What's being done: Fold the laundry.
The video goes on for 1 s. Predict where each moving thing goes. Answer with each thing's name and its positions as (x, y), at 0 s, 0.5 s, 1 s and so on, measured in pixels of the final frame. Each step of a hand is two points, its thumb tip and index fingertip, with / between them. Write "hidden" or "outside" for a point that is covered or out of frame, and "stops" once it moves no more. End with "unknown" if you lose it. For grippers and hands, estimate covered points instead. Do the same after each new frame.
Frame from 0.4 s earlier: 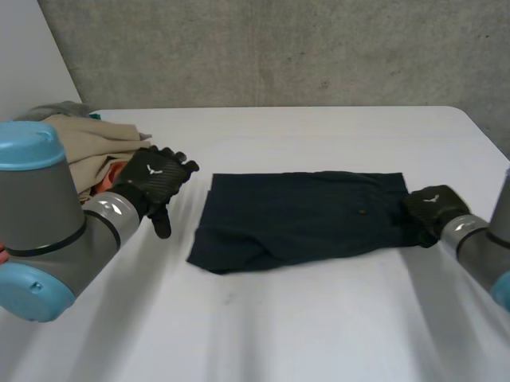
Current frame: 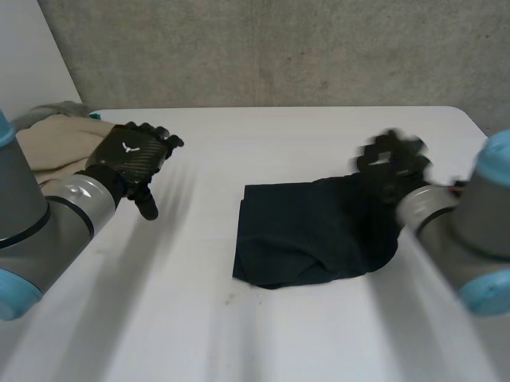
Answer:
dark navy garment: (320, 228) (295, 233) (295, 233)
left robot hand: (152, 216)/(182, 143) (176, 188)/(198, 104) (269, 247)/(292, 175)
right robot hand: (367, 183)/(356, 165) (296, 211)/(264, 125) (346, 238)/(321, 170)

